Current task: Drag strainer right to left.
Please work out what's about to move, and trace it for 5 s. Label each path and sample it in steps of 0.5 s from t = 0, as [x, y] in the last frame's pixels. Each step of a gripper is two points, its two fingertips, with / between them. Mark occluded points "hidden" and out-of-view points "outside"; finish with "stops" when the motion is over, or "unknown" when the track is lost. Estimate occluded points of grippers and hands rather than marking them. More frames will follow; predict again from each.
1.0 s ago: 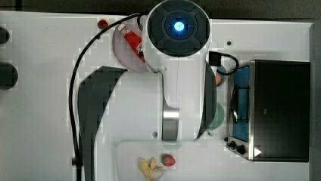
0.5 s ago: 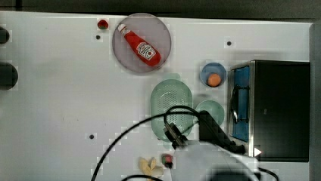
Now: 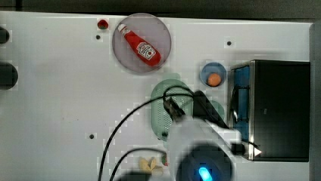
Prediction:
green oval strainer: [172, 111] [172, 111] [172, 110] [171, 110] [167, 109] [154, 107] [133, 109] [126, 107] [111, 107] [95, 105] [81, 107]
gripper: [193, 135]/[174, 108] [170, 133]/[162, 111] [161, 115]/[158, 95] [159, 118]/[156, 98] [152, 117]/[151, 97] [140, 117]/[138, 97] [124, 118]/[123, 98] [111, 119]/[111, 99] [98, 115]/[99, 96] [82, 112]/[83, 92] [67, 116]/[68, 97]

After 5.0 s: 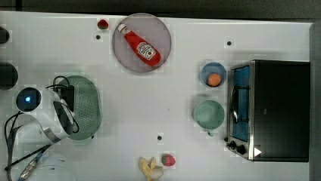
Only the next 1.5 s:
green oval strainer: [80, 107] [72, 108] [68, 106] [69, 106]
gripper: [66, 117]/[67, 97] [60, 117]/[61, 97] [59, 113]/[61, 93] [69, 118]/[68, 97]

